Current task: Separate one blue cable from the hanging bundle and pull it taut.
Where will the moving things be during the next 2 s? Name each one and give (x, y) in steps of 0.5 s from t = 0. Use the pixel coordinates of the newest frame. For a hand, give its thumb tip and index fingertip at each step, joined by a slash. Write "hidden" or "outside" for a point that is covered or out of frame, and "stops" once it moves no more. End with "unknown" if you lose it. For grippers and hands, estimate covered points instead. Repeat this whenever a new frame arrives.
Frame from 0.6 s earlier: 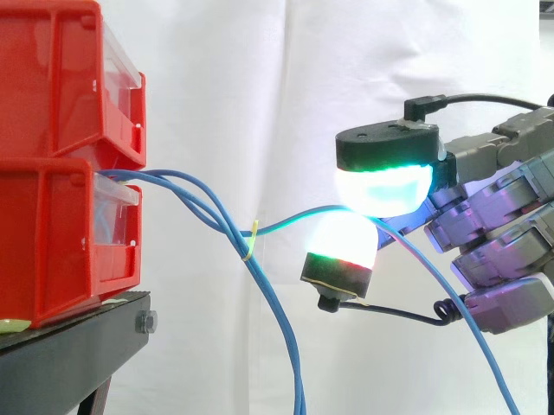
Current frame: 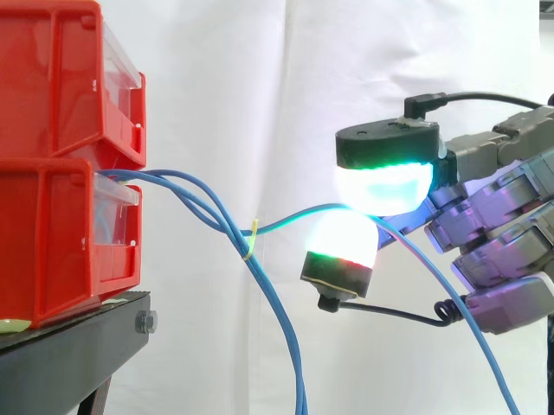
blue cable: (351, 208) (356, 237) (351, 201) stops
blue cable bundle with yellow tie: (245, 250) (273, 240) (291, 223) stops
robot hand: (350, 211)/(364, 210) (399, 246)/(414, 247) (434, 208)/(452, 208) stops

